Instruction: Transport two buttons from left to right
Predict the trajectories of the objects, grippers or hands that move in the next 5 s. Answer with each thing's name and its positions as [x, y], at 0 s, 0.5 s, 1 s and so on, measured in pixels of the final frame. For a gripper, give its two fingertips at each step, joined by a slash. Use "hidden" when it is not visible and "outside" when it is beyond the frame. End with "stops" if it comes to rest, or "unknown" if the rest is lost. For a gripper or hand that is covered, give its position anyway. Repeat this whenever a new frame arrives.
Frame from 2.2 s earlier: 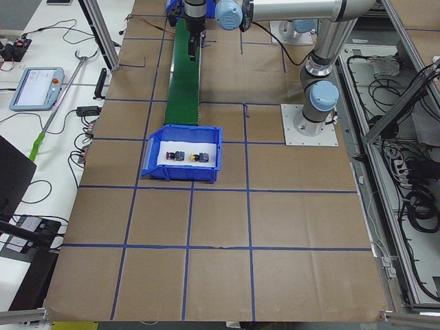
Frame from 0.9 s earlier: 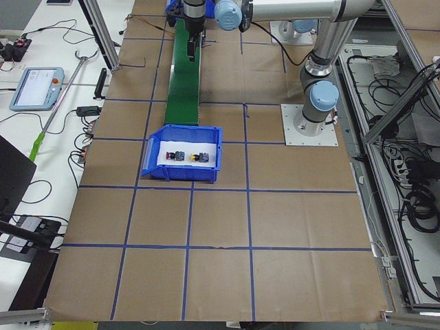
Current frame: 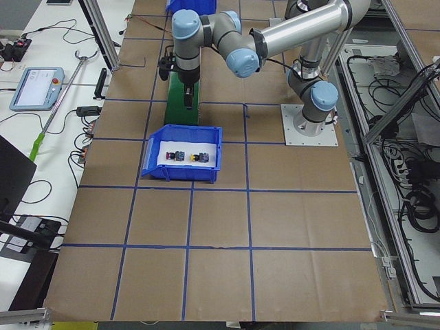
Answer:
yellow push button: [200, 157] [200, 157] [200, 157] [200, 157] [200, 157] [200, 157] [200, 157] [200, 155] [199, 151] [189, 135] [180, 120]
robot's left gripper: [190, 107]/[192, 90] [198, 146]/[198, 127] [194, 151]/[194, 132] [192, 157]/[192, 139] [193, 161]/[195, 144] [195, 163]/[197, 146] [194, 165]/[196, 150] [195, 161]/[196, 155] [193, 154]/[193, 147] [185, 143]/[186, 137] [172, 116]/[173, 110]

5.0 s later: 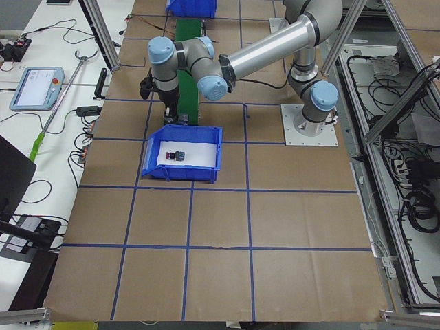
yellow push button: [179, 119] [176, 106] [176, 101] [179, 102] [180, 99] [180, 96] [181, 93] [181, 90] hidden [181, 82] [181, 81]
robot's left gripper: [171, 114]/[173, 108] [170, 103]/[171, 98] [173, 102]/[174, 98] [176, 105]/[176, 99] [173, 103]/[174, 90] [174, 89]/[176, 75] [173, 106]/[175, 90] [176, 135]/[179, 118] [178, 151]/[180, 133] [177, 156]/[179, 138] [174, 160]/[176, 143]

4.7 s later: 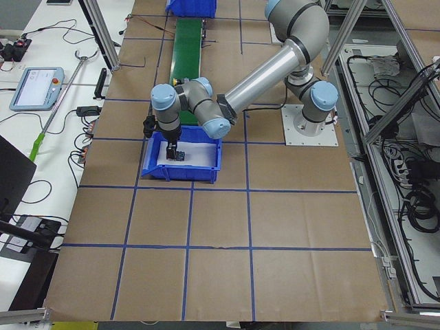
yellow push button: [181, 82] [181, 80] [181, 77] [182, 74] [182, 72] hidden hidden hidden hidden hidden hidden
red push button: [175, 156] [175, 156] [175, 156] [175, 156] [175, 153] [175, 139] [175, 126] [174, 113] [172, 100] [173, 95] [176, 101]
robot's left gripper: [175, 158]/[177, 140] [174, 162]/[176, 145] [175, 164]/[178, 147] [177, 161]/[178, 152] [175, 158]/[177, 150] [175, 142]/[176, 134] [175, 131]/[177, 123] [172, 107]/[173, 100] [174, 93]/[175, 86] [173, 102]/[173, 95] [177, 109]/[177, 103]
robot's right gripper: outside outside outside outside outside outside outside outside outside [210, 1]/outside [207, 8]/outside

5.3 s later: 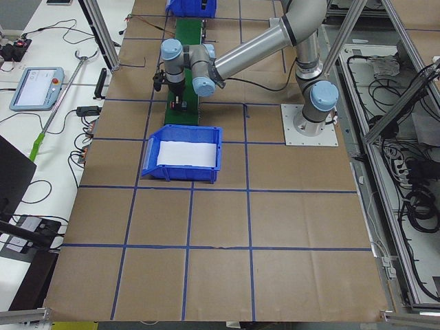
red push button: [179, 106] [179, 105] [180, 102] [180, 99] [180, 96] [181, 92] [181, 90] [181, 87] [181, 85] [182, 82] [182, 79]
robot's left gripper: [180, 110]/[181, 104] [181, 110]/[181, 103] [179, 110]/[180, 96] [185, 95]/[186, 81] [194, 81]/[195, 66] [201, 71]/[201, 57] stops
robot's right gripper: [203, 10]/[203, 1] [197, 15]/[198, 7] [195, 20]/[196, 11] [192, 24]/[193, 16] [191, 30]/[192, 21] [190, 33]/[191, 25] [189, 38]/[190, 29] [189, 41]/[190, 34] [188, 38]/[189, 34] [186, 2]/outside outside

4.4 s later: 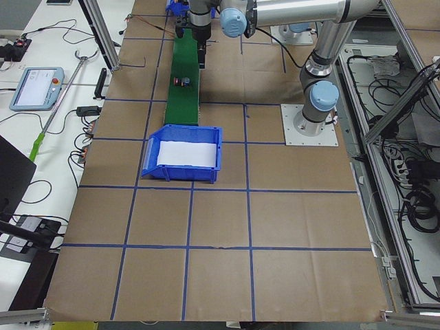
red push button: [181, 82] [182, 79] [182, 77] [183, 75] [183, 73] [183, 70] [183, 67] [183, 65] [183, 63] [184, 61] [184, 59]
robot's right gripper: [185, 7]/[186, 3] outside outside outside [205, 3]/[205, 0] [204, 1]/outside outside outside outside outside [191, 0]/outside

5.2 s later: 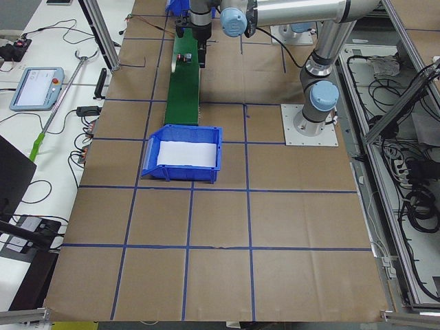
red push button: [184, 58] [184, 55] [185, 53] [185, 51] [185, 48] [185, 46] [186, 44] [186, 42] [186, 40] [186, 38] [186, 35]
robot's right gripper: [191, 1]/outside [191, 5]/outside [189, 13]/[191, 3] [184, 22]/[186, 14] [185, 26]/[186, 18] [184, 26]/[186, 18] [185, 28]/[186, 20] [184, 30]/[186, 22] [184, 32]/[186, 24] [183, 35]/[185, 27] [183, 38]/[185, 30]

